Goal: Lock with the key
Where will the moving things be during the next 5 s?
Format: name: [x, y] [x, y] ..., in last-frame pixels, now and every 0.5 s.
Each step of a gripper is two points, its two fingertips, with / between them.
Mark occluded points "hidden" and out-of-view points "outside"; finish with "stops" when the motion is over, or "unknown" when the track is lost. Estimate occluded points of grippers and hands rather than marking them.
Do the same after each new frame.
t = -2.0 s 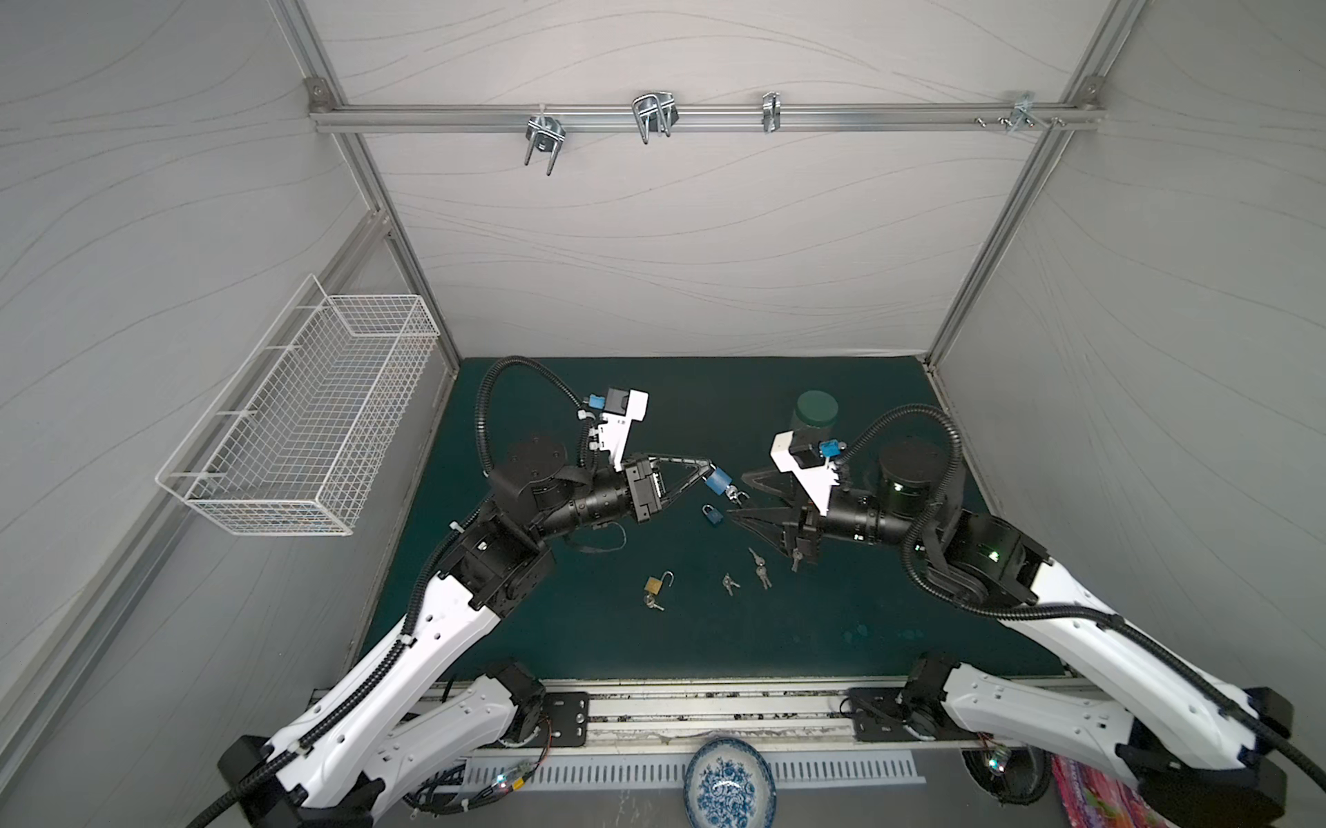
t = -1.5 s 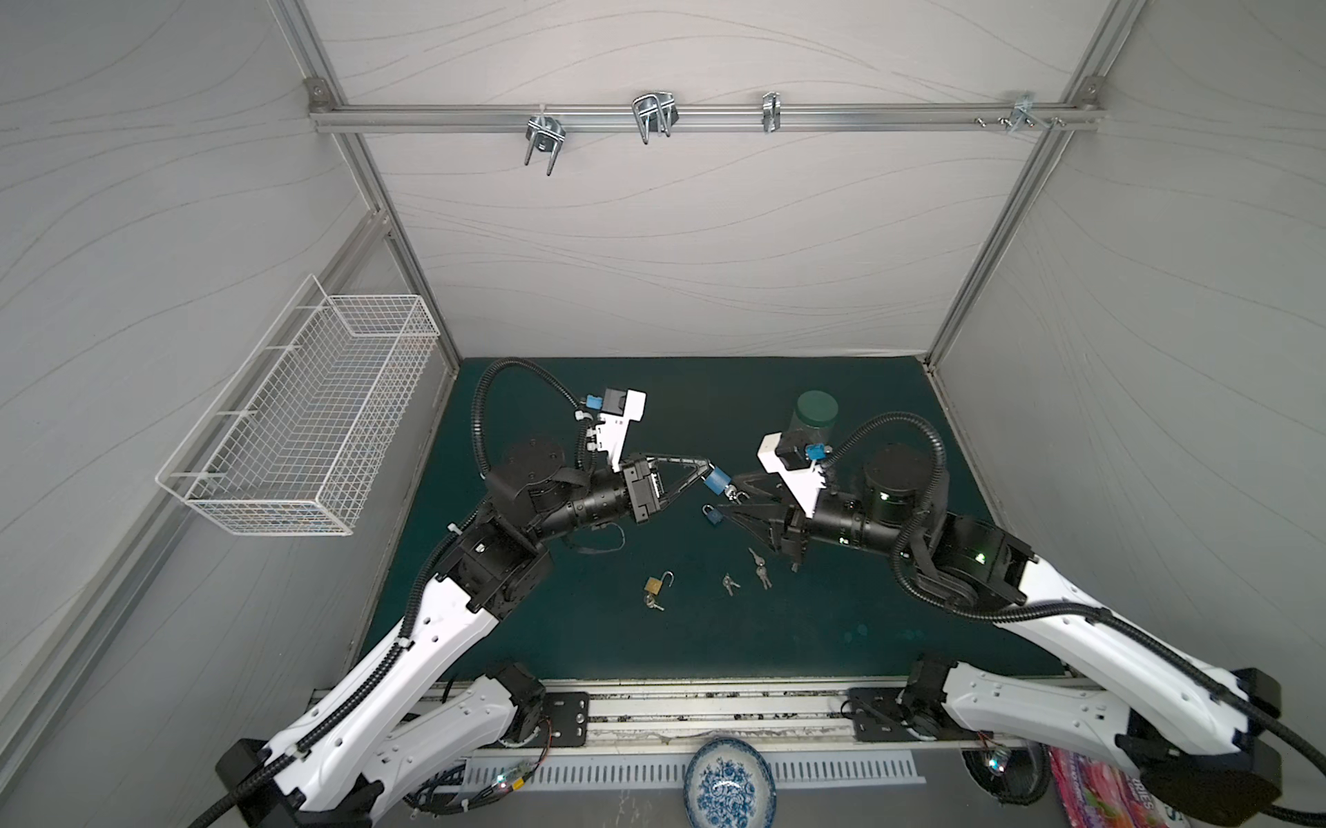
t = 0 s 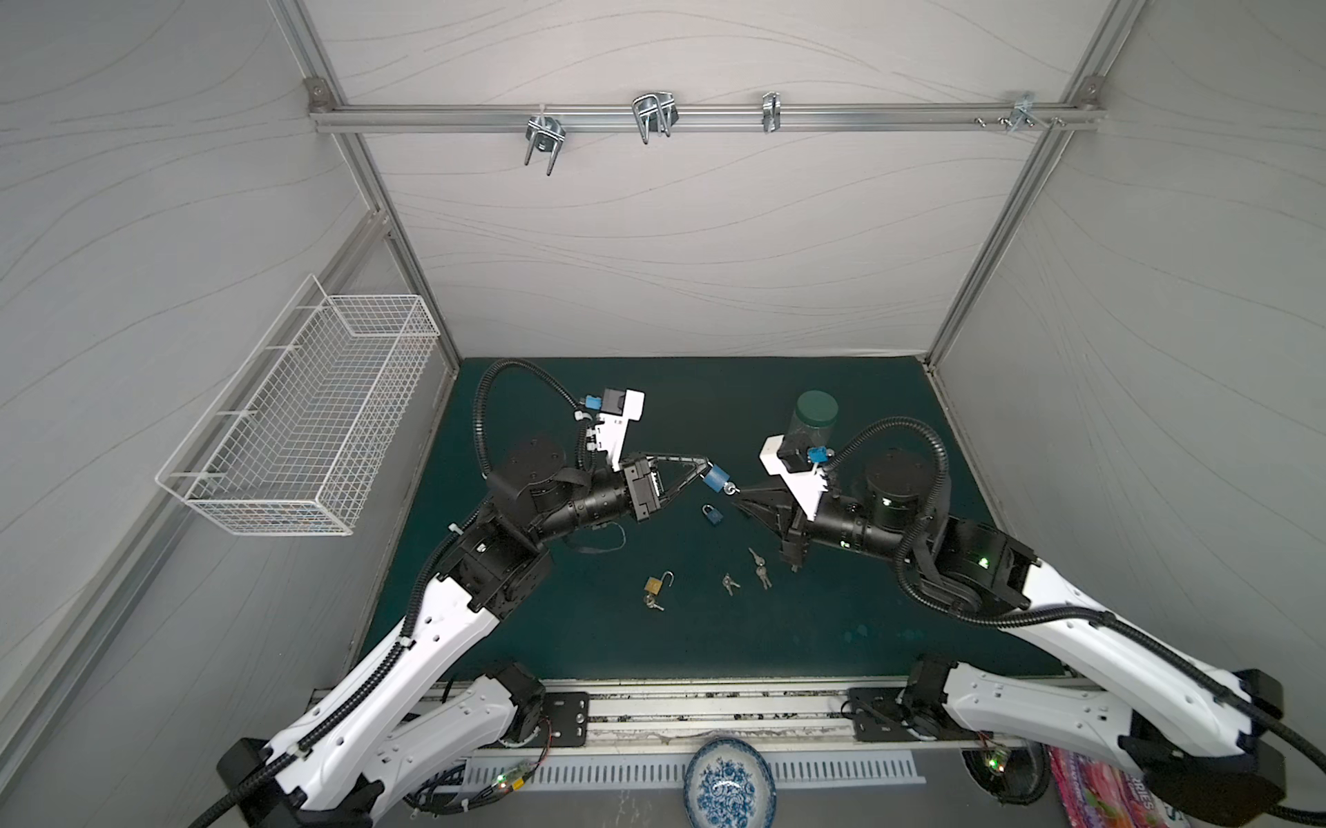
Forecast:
blue padlock: [713, 476] [711, 476] [704, 470] [692, 460] [683, 462] [660, 482] [633, 506] [612, 526] [616, 528] [620, 527] [642, 527]
small silver keys for blue padlock: [733, 491] [732, 489] [734, 491] [737, 494] [738, 501] hidden hidden hidden hidden hidden [702, 584]
left gripper: [704, 460]/[700, 468] [703, 462]/[699, 469] [696, 457]/[692, 464] [686, 447]/[682, 455] [677, 450]/[673, 458] [654, 470]/[650, 479] [627, 497]/[624, 505] [606, 518]/[604, 526] [610, 520]/[607, 528] [614, 518]/[611, 526] [636, 516]/[632, 525]
right gripper: [736, 489]/[729, 497] [736, 489]/[731, 495] [738, 490]/[734, 496] [741, 492]/[737, 498] [742, 499]/[738, 505] [728, 527]/[727, 533] [711, 560]/[714, 566] [699, 587]/[706, 594] [702, 590]/[712, 602] [704, 580]/[720, 606] [714, 567]/[738, 595]

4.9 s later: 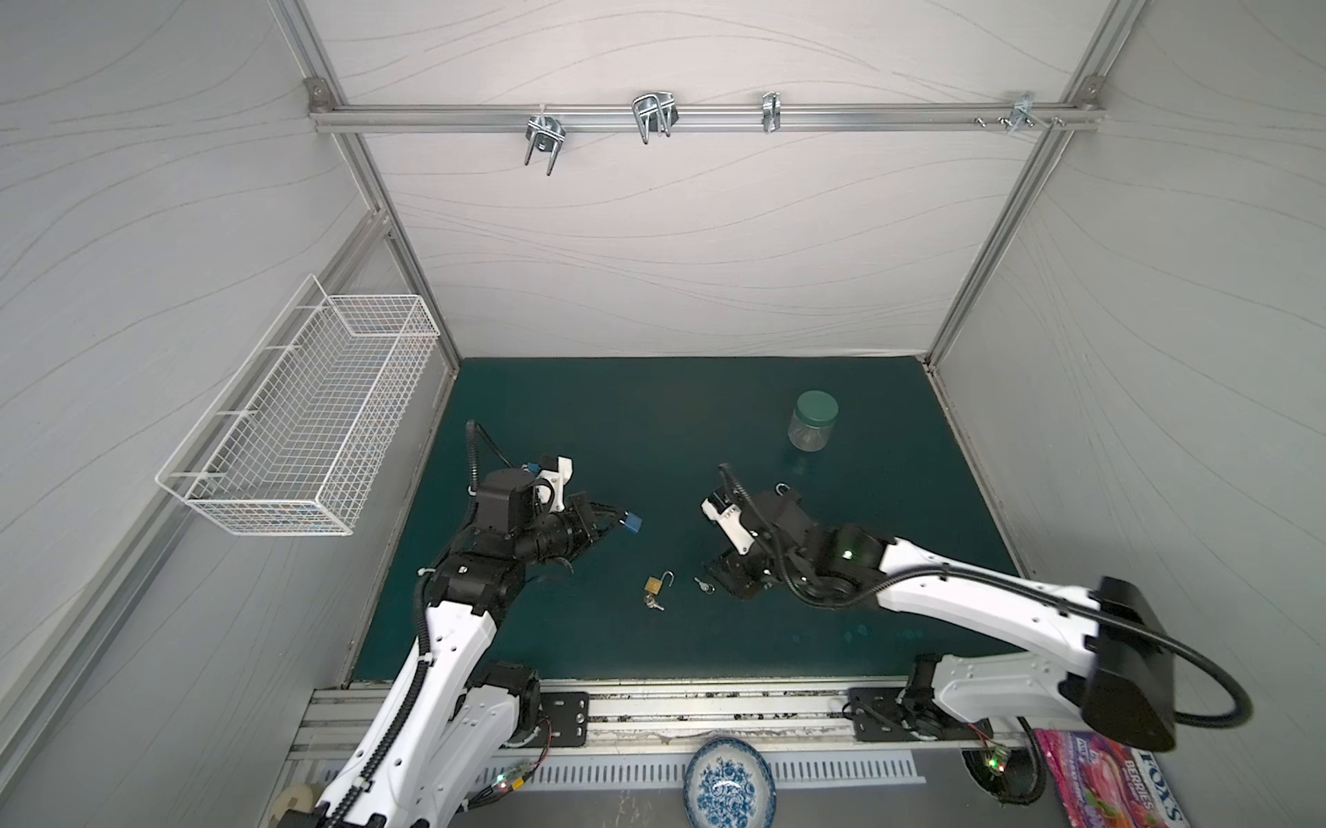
blue padlock: [630, 522] [686, 544] [713, 548] [715, 546] [715, 544] [718, 544] [723, 542] hidden hidden hidden hidden
left gripper: [624, 511]/[620, 520] [680, 533]/[675, 541] [706, 536]/[703, 544] [707, 534]/[704, 543] [707, 528]/[703, 545] [698, 511]/[696, 532] [646, 503]/[644, 522] [624, 511]/[624, 528] [624, 515]/[622, 530] [620, 517]/[618, 532] [612, 521]/[612, 535]
right gripper: [709, 567]/[731, 594] [731, 566]/[754, 594] [725, 559]/[735, 584] [711, 548]/[720, 568] [711, 544]/[717, 556] [718, 543]/[722, 553] [725, 544]/[731, 555] [692, 534]/[700, 544] [680, 526]/[688, 536] stops

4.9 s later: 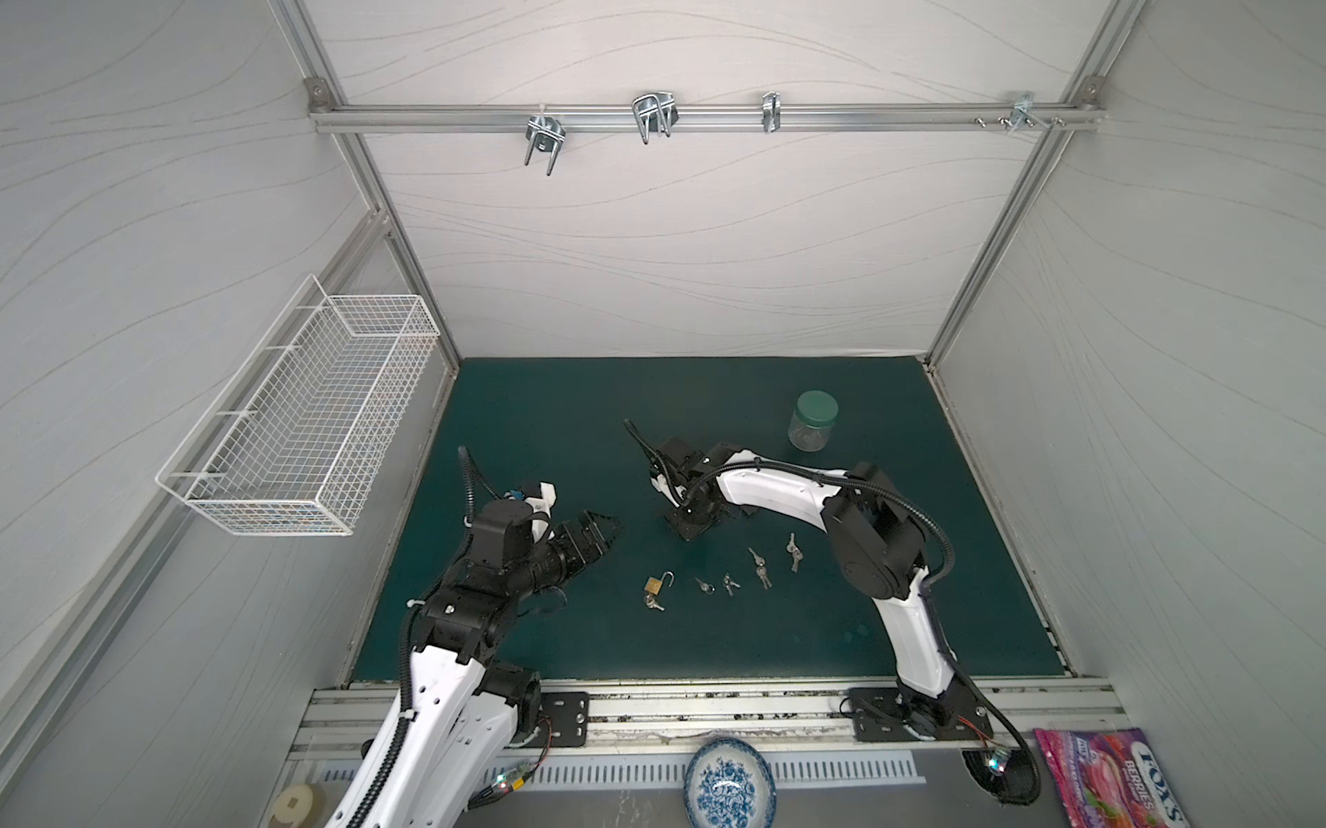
brass padlock: [657, 584] [657, 584] [657, 584] [657, 584] [657, 584] hidden hidden [655, 540] [660, 529] [664, 524] [665, 517]
small silver keys for brass padlock: [653, 602] [653, 602] [653, 602] [653, 602] [653, 602] [654, 604] [652, 606] [654, 572] [663, 550] [668, 545] hidden
left gripper: [613, 520]/[613, 534] [605, 526]/[605, 540] [626, 553]/[622, 571] [652, 573]/[636, 579] [666, 590]/[644, 587] [664, 594]/[647, 590] [655, 596]/[642, 591] [656, 553]/[647, 559] [660, 531]/[654, 541] [666, 523]/[660, 535] [667, 513]/[661, 531]
right gripper: [675, 526]/[690, 538] [677, 528]/[696, 544] [694, 553]/[715, 573] [716, 554]/[734, 575] [730, 555]/[747, 576] [733, 555]/[749, 578] [735, 553]/[752, 578] [726, 558]/[737, 581] [690, 537]/[694, 557] [670, 529]/[674, 549] [662, 523]/[666, 537]

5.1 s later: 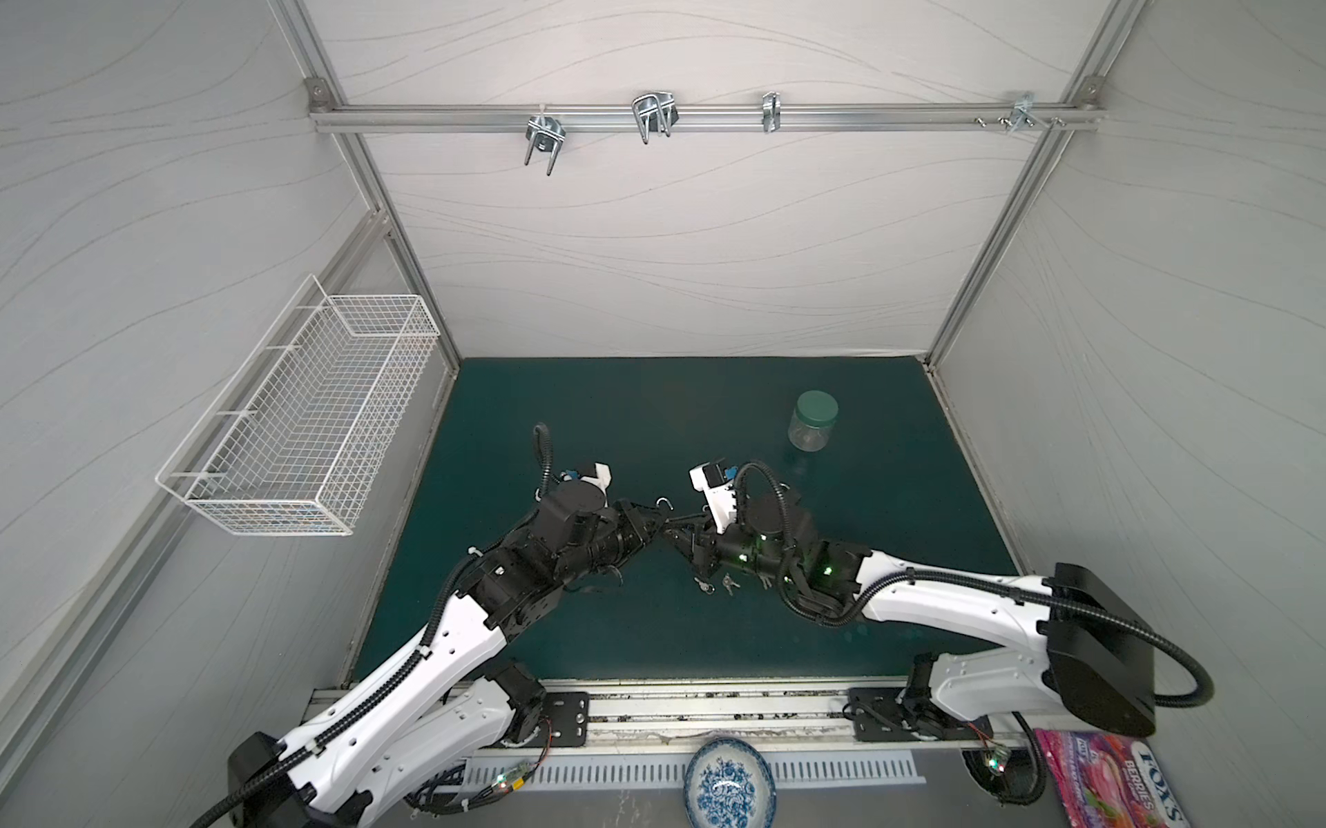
brass padlock: [665, 515] hidden [729, 497] [673, 602] [673, 606] [673, 609] [671, 610] [665, 608] [658, 606] stops
left gripper: [667, 511]/[661, 530] [669, 493]/[663, 511] [673, 491]/[667, 507] [622, 507]/[620, 526] [613, 517]/[611, 535] [604, 526]/[602, 543] [596, 531]/[594, 548] [589, 530]/[587, 547] [582, 529]/[580, 545] [576, 527]/[573, 547] [566, 525]/[560, 556]
right gripper: [661, 522]/[665, 534] [680, 505]/[682, 515] [725, 495]/[727, 505] [669, 590]/[680, 600] [675, 593]/[688, 609] [680, 596]/[697, 618] [682, 597]/[701, 621] [678, 592]/[698, 614] [674, 588]/[694, 608] [666, 587]/[685, 605] [655, 594]/[666, 606]

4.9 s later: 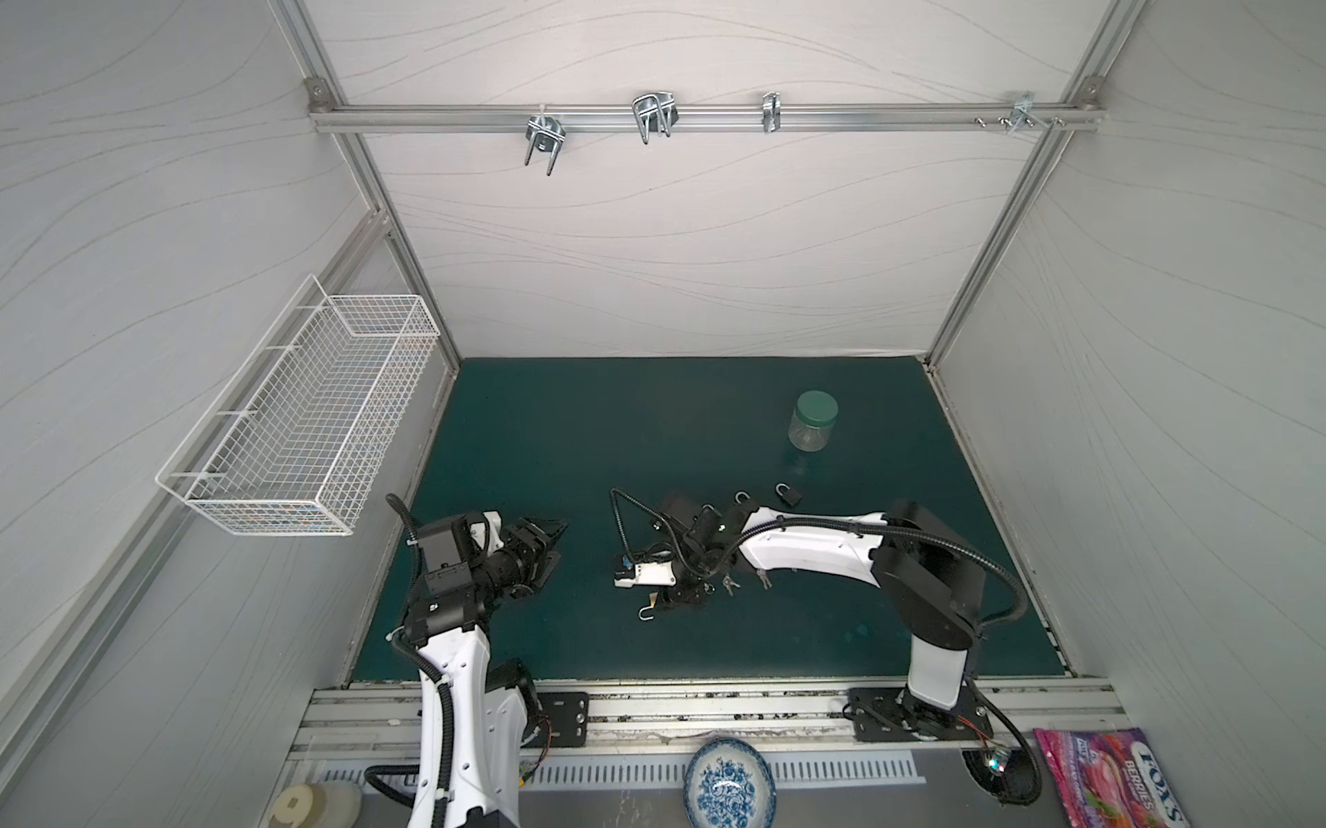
brass padlock: [655, 604] [653, 603] [670, 581] [695, 549] [704, 543] [704, 541] [699, 519] [701, 495] [709, 484] stops
small silver keys for brass padlock: hidden hidden hidden [721, 567] hidden hidden hidden [727, 511] [736, 497] stops
left gripper: [566, 526]/[559, 557] [567, 521]/[561, 554] [605, 519]/[599, 543] [662, 518]/[656, 528] [694, 530]/[688, 542] [697, 537]/[692, 544] [691, 513]/[687, 520] [691, 486]/[687, 492] [696, 474]/[692, 480] stops
right gripper: [655, 594]/[667, 607] [655, 594]/[662, 603] [672, 573]/[676, 582] [697, 542]/[699, 552] [704, 536]/[706, 547] [704, 536]/[706, 546] [724, 504]/[715, 550] [734, 476]/[720, 537] [721, 472]/[711, 509] [717, 480]/[709, 497] [713, 476]/[709, 491]

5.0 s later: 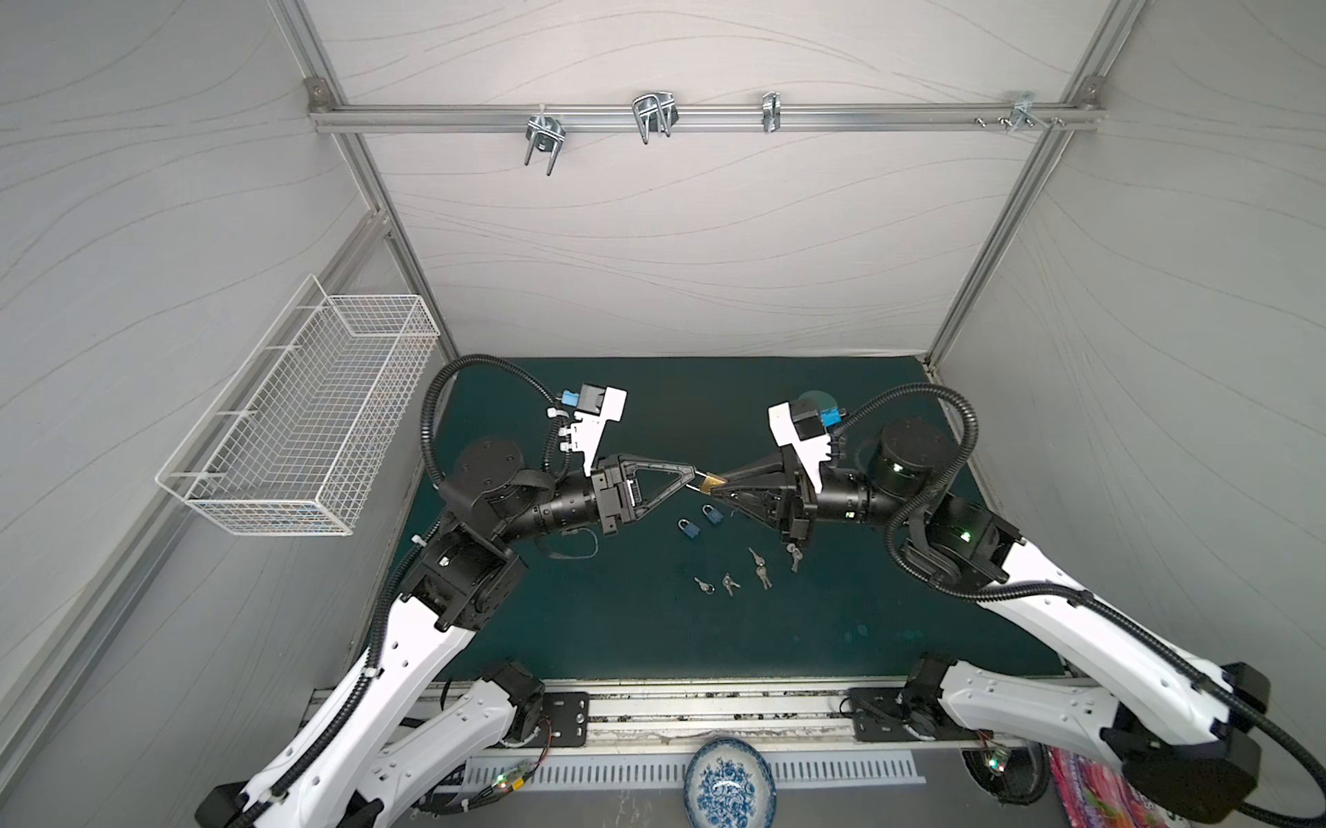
right gripper: [713, 476]/[709, 491] [719, 472]/[715, 486] [719, 469]/[715, 483] [715, 462]/[711, 476] [717, 466]/[712, 481] [723, 480]/[717, 497] [736, 466]/[733, 513] [729, 472]/[725, 507] [736, 482]/[731, 491] [744, 486]/[742, 493] [744, 499]/[742, 507]

